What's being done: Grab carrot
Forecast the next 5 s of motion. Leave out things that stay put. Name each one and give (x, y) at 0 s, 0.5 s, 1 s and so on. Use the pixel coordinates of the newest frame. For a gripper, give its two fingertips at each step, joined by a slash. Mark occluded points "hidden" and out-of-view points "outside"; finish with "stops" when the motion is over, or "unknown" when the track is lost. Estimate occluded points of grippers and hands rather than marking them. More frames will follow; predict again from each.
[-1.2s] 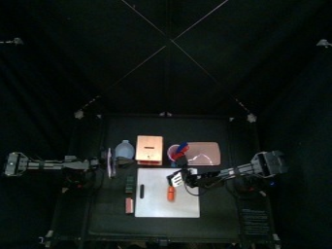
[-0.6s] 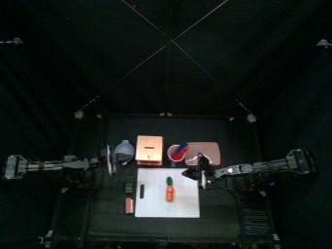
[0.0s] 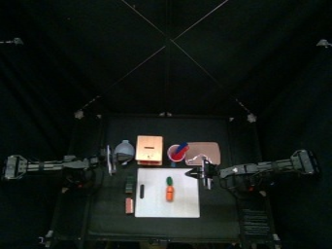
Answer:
robot's left gripper: (132, 157)/(132, 157) (132, 157)/(132, 157) (132, 158)/(132, 158) (133, 159)/(133, 159) (141, 164)/(141, 164) stops
robot's right gripper: (188, 176)/(187, 174) (188, 176)/(188, 174) (188, 176)/(188, 174) (186, 175)/(186, 174) (185, 175)/(185, 174) (185, 175)/(184, 174) (184, 175)/(184, 173) (184, 175)/(184, 174) (181, 174)/(181, 173) (175, 180)/(178, 176) (173, 180)/(180, 179)

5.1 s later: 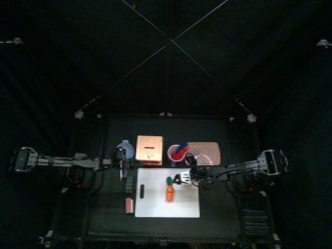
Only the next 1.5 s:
robot's right gripper: (173, 183)/(181, 183) (164, 188)/(174, 188) (162, 189)/(173, 189) (163, 189)/(172, 188)

